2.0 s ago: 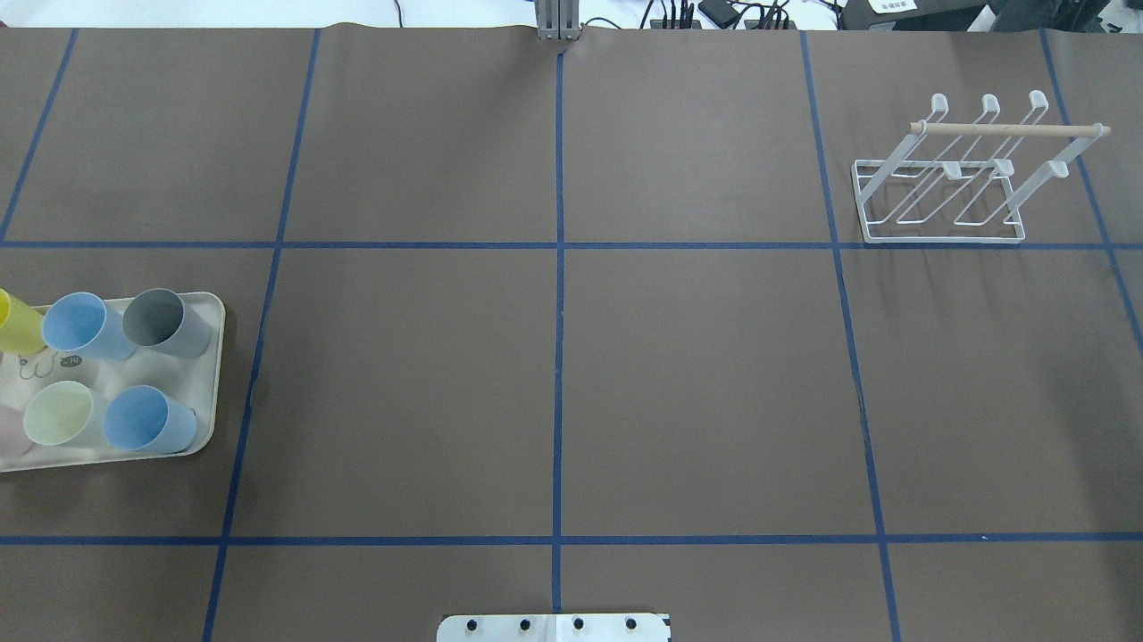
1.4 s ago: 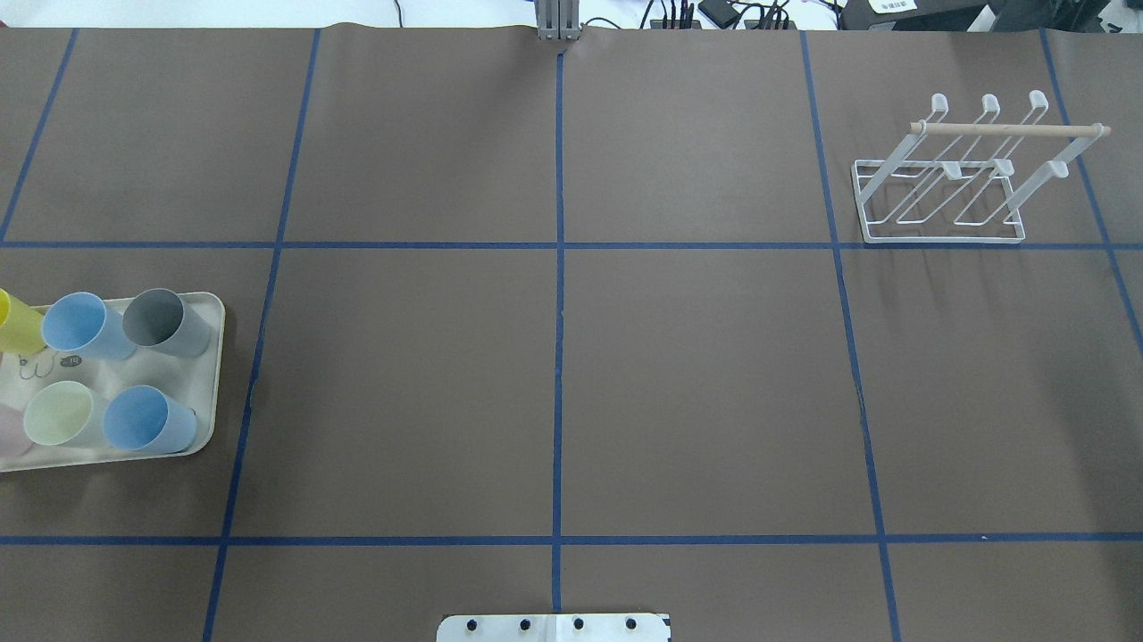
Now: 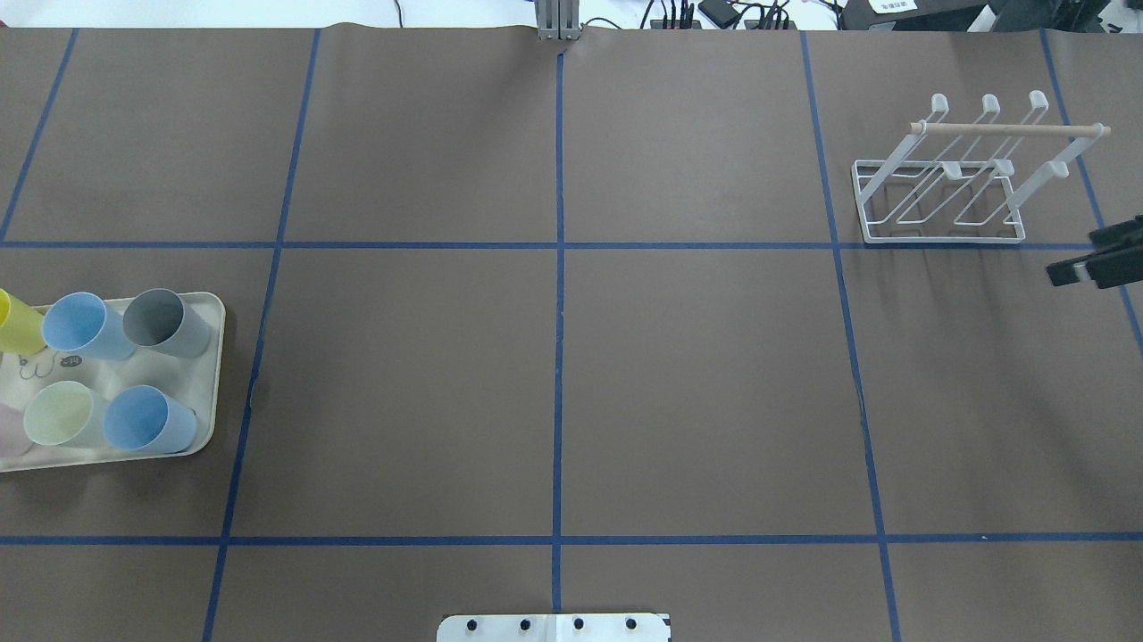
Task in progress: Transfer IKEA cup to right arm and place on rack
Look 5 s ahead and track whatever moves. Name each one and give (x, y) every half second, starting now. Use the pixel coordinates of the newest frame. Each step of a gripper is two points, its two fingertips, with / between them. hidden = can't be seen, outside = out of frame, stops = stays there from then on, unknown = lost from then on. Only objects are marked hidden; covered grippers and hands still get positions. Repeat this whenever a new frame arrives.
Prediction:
yellow cup: (12, 325) (12, 325) (12, 325) (12, 325) (12, 325) (13, 323) (18, 313) (15, 286) (5, 244) (49, 199) (166, 217)
robot's left gripper: outside outside outside outside outside outside outside outside outside outside (125, 212)/(125, 212)
robot's right gripper: (1055, 275)/(1094, 243) (899, 296)/(946, 262) (826, 324)/(874, 288) (814, 326)/(861, 290) (813, 326)/(861, 290) (813, 326)/(861, 290) (813, 326)/(861, 290) (787, 314)/(834, 275) (711, 288)/(758, 246) (641, 312)/(683, 257) (562, 362)/(602, 296)

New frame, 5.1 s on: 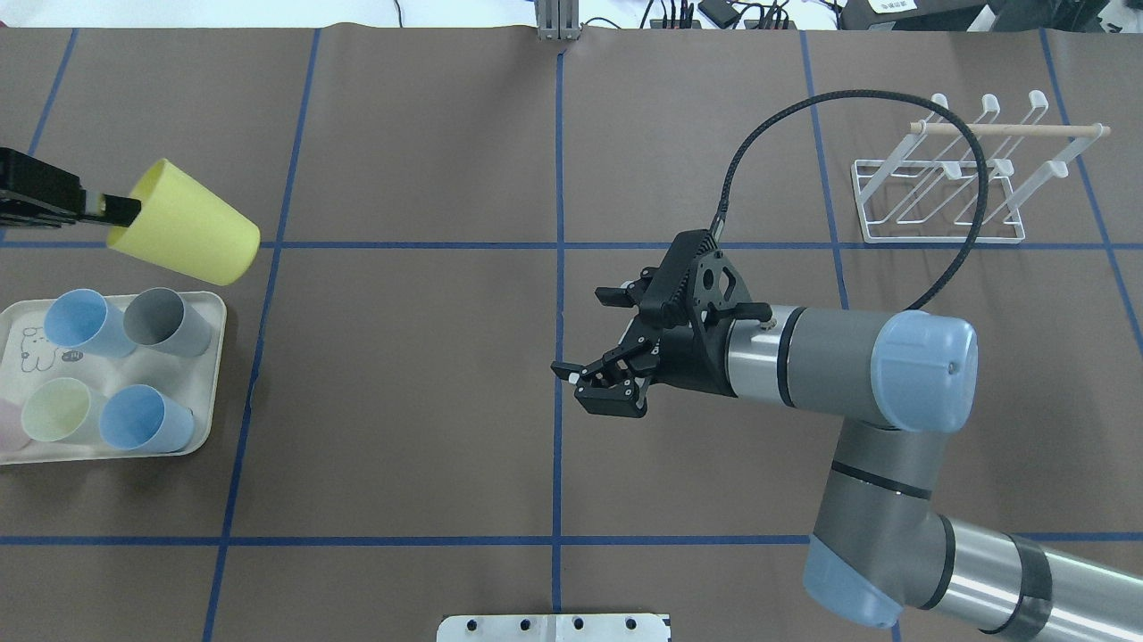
yellow cup: (186, 223) (322, 253) (439, 290) (492, 316) (514, 333) (517, 343) (516, 352) (513, 366) (528, 358) (592, 300) (663, 225)
robot's left gripper: (145, 219)/(146, 218) (282, 251)/(283, 250) (392, 292)/(393, 291) (461, 320)/(461, 319) (473, 337)/(474, 336) (475, 346)/(476, 346) (476, 349)/(477, 348) (471, 348)/(481, 342) (421, 342)/(461, 320) (272, 311)/(316, 301) (27, 268)/(78, 283)
robot's right gripper: (555, 368)/(594, 300) (538, 383)/(574, 314) (529, 385)/(565, 314) (523, 396)/(558, 322) (518, 401)/(552, 326) (508, 404)/(543, 328) (502, 411)/(532, 343) (501, 416)/(525, 360) (515, 408)/(540, 353) (583, 344)/(613, 300) (681, 249)/(711, 206)

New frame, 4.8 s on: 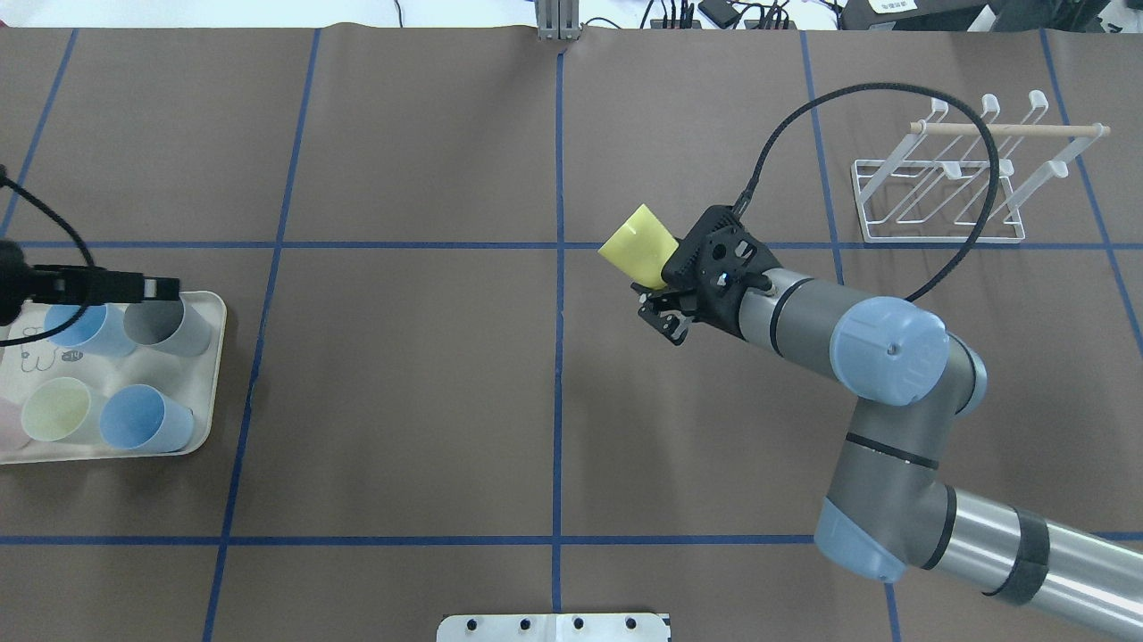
yellow cup: (643, 248) (691, 194) (824, 122) (970, 46) (1030, 43) (1013, 78) (1000, 94) (993, 102) (986, 110) (976, 123) (972, 127)
robot's left gripper: (137, 288)/(184, 291) outside outside stops
robot's right gripper: (636, 288)/(667, 247) (763, 192)/(787, 142) (932, 83)/(928, 24) (1058, 11)/outside (1081, 50)/(1049, 8) (1059, 84)/(1027, 45) (1059, 94)/(1027, 56) (1054, 102)/(1022, 64) (1049, 106)/(1016, 68) (1050, 112)/(1008, 60) (979, 122)/(951, 58)

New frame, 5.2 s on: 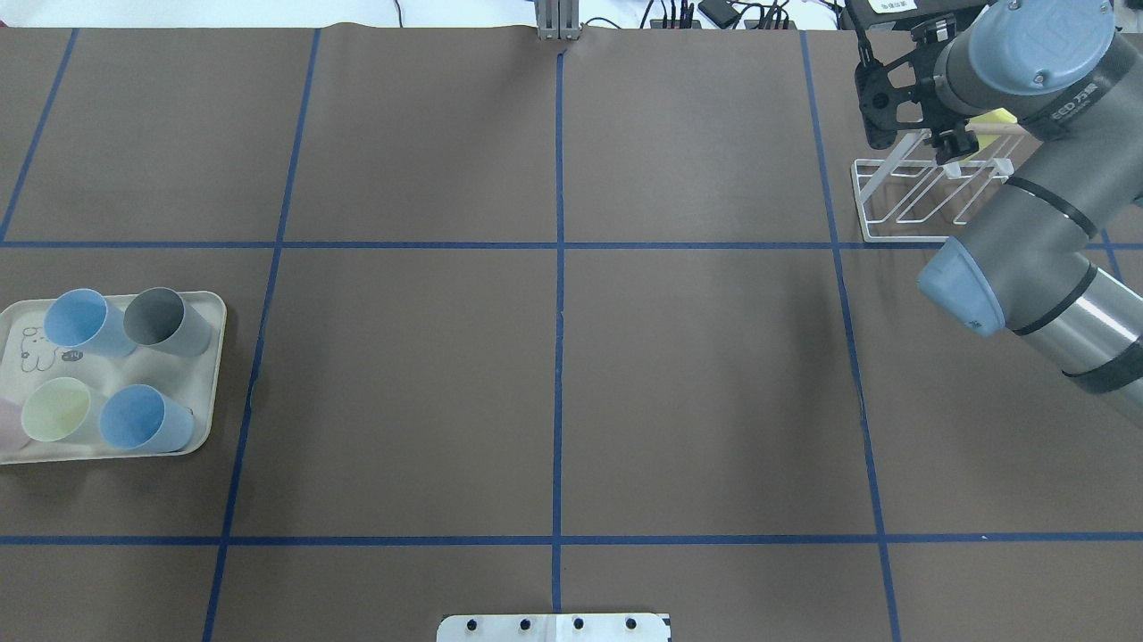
light blue cup: (89, 323) (89, 323) (89, 323) (89, 323) (89, 323) (89, 323) (89, 323) (89, 323) (47, 280) (76, 260) (157, 256)
robot's left gripper: outside outside outside outside outside/(27, 313) (4, 306)/(64, 321) (50, 314)/(94, 322) (69, 320)/(71, 320) (22, 278)/(24, 279) (42, 258)/(44, 259) (131, 253)/(132, 253)
robot's right gripper: (931, 140)/(915, 70) (802, 205)/(819, 130) (672, 267)/(713, 200) (647, 289)/(690, 224) (642, 299)/(684, 233) (641, 303)/(683, 237) (640, 305)/(682, 239) (639, 305)/(680, 239) (630, 310)/(671, 244) (582, 342)/(621, 276) (530, 377)/(567, 310)

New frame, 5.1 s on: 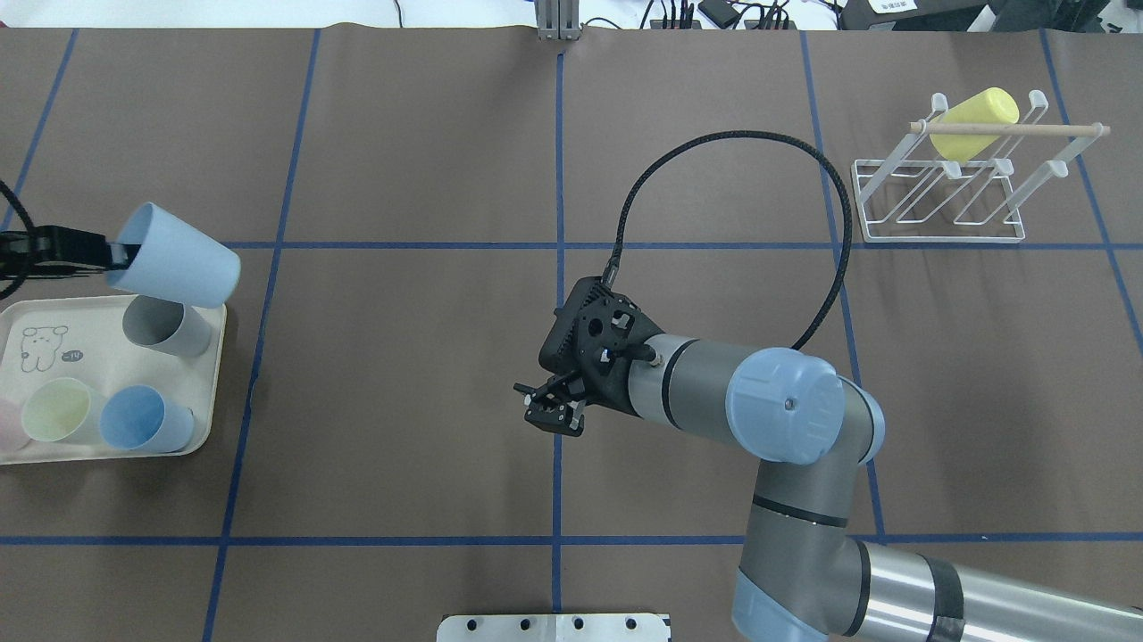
light blue cup: (175, 257) (313, 294) (403, 339) (451, 357) (467, 366) (480, 374) (480, 376) (484, 373) (494, 362) (553, 302) (612, 242)
robot's left gripper: (150, 257)/(152, 257) (302, 298)/(303, 298) (389, 340)/(390, 340) (433, 356)/(434, 356) (453, 369)/(454, 369) (458, 376)/(460, 375) (460, 377)/(461, 377) (449, 375)/(467, 370) (359, 338)/(401, 324) (168, 288)/(222, 290) outside/(1, 273)
robot's right gripper: (523, 385)/(559, 317) (486, 424)/(521, 353) (480, 428)/(515, 356) (477, 429)/(512, 357) (476, 429)/(511, 356) (475, 428)/(509, 357) (473, 419)/(501, 362) (474, 416)/(500, 362) (486, 404)/(512, 353) (529, 352)/(556, 304) (607, 288)/(635, 238)

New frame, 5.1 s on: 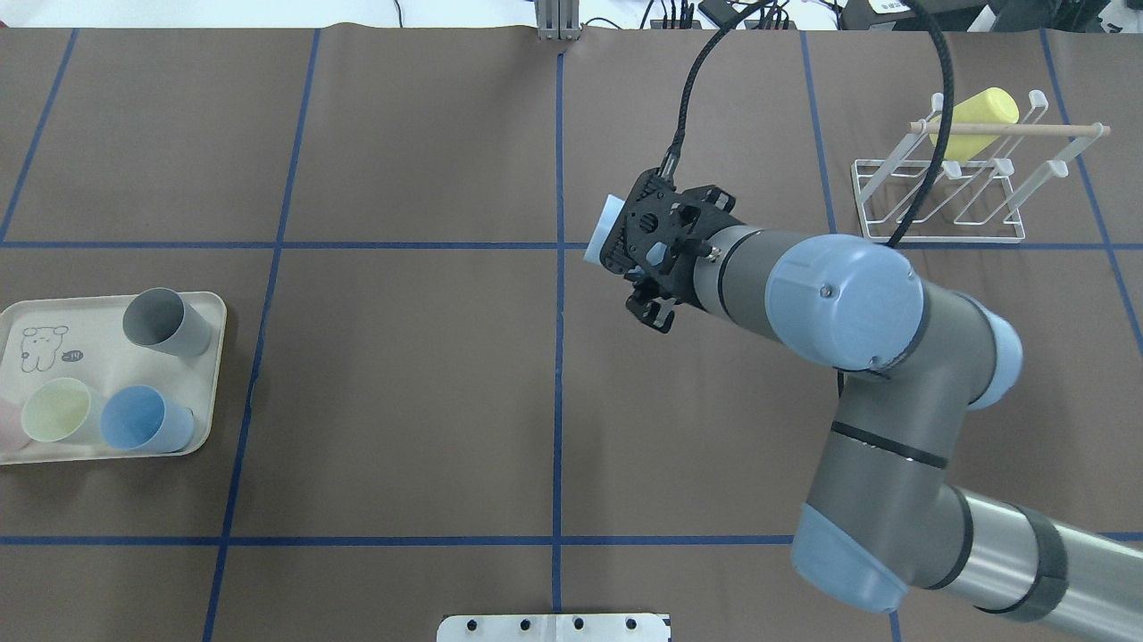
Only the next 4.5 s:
light blue cup: (620, 234) (802, 166) (938, 108) (1007, 82) (1023, 77) (1038, 72) (1044, 85) (1037, 100) (1034, 108) (1026, 114)
robot's right gripper: (626, 280)/(654, 228) (808, 203)/(820, 139) (993, 131)/(981, 68) (1112, 46)/outside (1122, 33)/outside (1108, 59)/(1075, 17) (1118, 76)/(1083, 37) (1113, 84)/(1075, 47) (1110, 89)/(1073, 53) (1105, 89)/(1068, 54)

